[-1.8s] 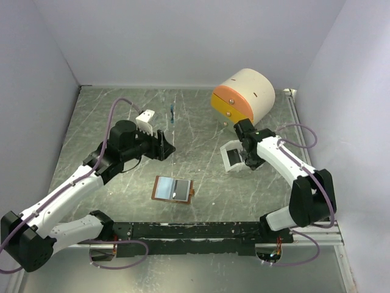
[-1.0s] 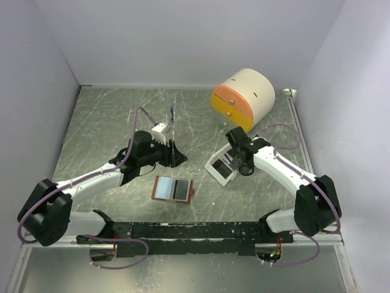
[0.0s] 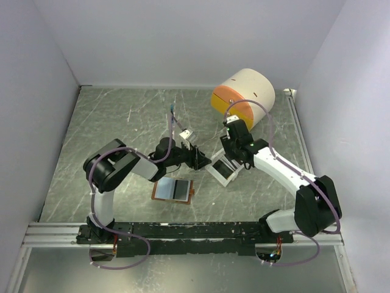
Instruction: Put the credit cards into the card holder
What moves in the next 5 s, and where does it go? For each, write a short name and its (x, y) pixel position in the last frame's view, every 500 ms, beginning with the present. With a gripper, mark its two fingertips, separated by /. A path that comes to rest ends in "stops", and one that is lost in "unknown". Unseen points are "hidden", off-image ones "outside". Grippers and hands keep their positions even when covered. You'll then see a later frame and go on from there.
robot's left gripper: (205, 156)/(212, 162) (214, 158)/(218, 162) (215, 161)/(216, 162) (212, 160)/(213, 161) (208, 156)/(209, 157) stops
robot's right gripper: (231, 153)/(241, 149) (226, 158)/(235, 150) (228, 163)/(236, 154) (231, 159)/(237, 154) (234, 155)/(238, 152) (231, 152)/(234, 149) (231, 152)/(232, 151) (232, 152)/(234, 150) (233, 150)/(235, 149) stops

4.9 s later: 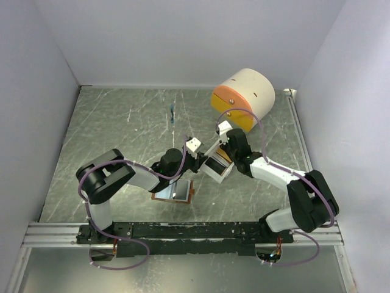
robot's right gripper: (232, 148)/(235, 146) (234, 147)/(236, 146) (235, 144)/(237, 142) (225, 146)/(230, 143) (218, 159)/(227, 151) (223, 157)/(231, 151) (231, 149)/(237, 144) (231, 149)/(237, 145) (233, 148)/(236, 145) stops

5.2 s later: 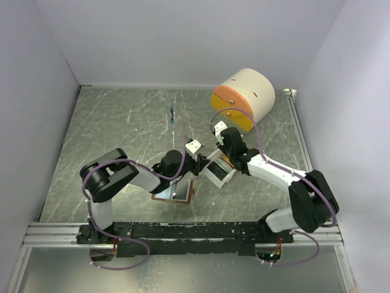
white card tray: (222, 165) (222, 166) (222, 166) (223, 166) (224, 164) (225, 163) (225, 163) (225, 163) (227, 161) stops
orange credit card: (227, 160) hidden (226, 159) (226, 159) (228, 157) (231, 156) (226, 147) (213, 144) (202, 157) (188, 179) (182, 184)
robot's left gripper: (209, 160)/(211, 161) (209, 161)/(210, 162) (209, 161)/(210, 162) (209, 161)/(210, 162) (211, 159)/(212, 160) (209, 155)/(214, 160) (206, 143)/(215, 149) (187, 150)/(194, 154) (177, 161)/(186, 162) (151, 178)/(162, 177) (147, 187)/(153, 185)
robot's right gripper: (232, 150)/(238, 146) (231, 154)/(241, 145) (234, 151)/(239, 146) (235, 148)/(239, 145) (236, 148)/(237, 147) (236, 144)/(236, 144) (229, 139)/(230, 138) (216, 143)/(216, 143) (205, 155)/(205, 155) (189, 177)/(190, 177) (182, 186)/(183, 186)

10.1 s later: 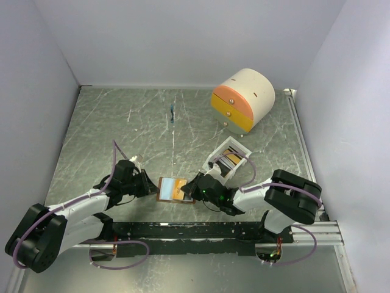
brown card holder: (177, 190) (177, 190) (177, 190) (177, 190) (179, 190) (182, 191) (188, 190) (194, 190) stops
orange credit card: (180, 189) (181, 189) (181, 189) (180, 190) (183, 190) (186, 190) (192, 190) (199, 190) (201, 190) (198, 190) (191, 190)
robot's left gripper: (157, 190)/(158, 189) (157, 190)/(159, 189) (157, 190)/(159, 189) (157, 190)/(159, 189) (157, 190)/(159, 189) (157, 190)/(159, 189) (158, 190)/(160, 189) (158, 190)/(160, 189) (158, 190)/(160, 189) (160, 191)/(162, 190) (165, 192)/(166, 192)
robot's right gripper: (182, 188)/(183, 188) (182, 187)/(184, 188) (181, 189)/(182, 189) (180, 189)/(181, 190) (179, 188)/(185, 190) (180, 188)/(187, 190) (185, 187)/(194, 189) (190, 187)/(201, 188) (194, 186)/(205, 187) (195, 187)/(206, 188) (187, 187)/(197, 188)

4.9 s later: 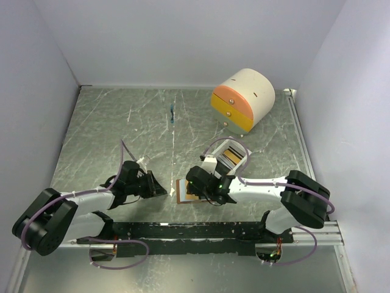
brown card holder: (196, 190) (189, 191) (185, 193) (184, 193) (184, 193) (182, 193) (179, 193) (177, 193) (176, 194) (175, 190) (170, 184)
orange credit card: (193, 190) (182, 191) (178, 193) (177, 193) (177, 193) (175, 193) (172, 194) (170, 194) (169, 195) (168, 190) (163, 183)
robot's left gripper: (164, 192)/(166, 192) (163, 192)/(166, 191) (157, 191)/(164, 188) (156, 189)/(163, 186) (159, 192)/(165, 189) (154, 189)/(161, 184) (143, 182)/(152, 174) (147, 190)/(155, 183) (150, 190)/(157, 183) (153, 184)/(159, 177) (148, 170)/(156, 163)
robot's right gripper: (188, 187)/(198, 188) (180, 189)/(189, 189) (177, 183)/(186, 179) (195, 189)/(199, 180) (203, 193)/(205, 184) (201, 190)/(202, 188) (195, 191)/(196, 186) (196, 189)/(196, 183) (193, 190)/(192, 185) (192, 188)/(192, 187) (186, 188)/(186, 188)

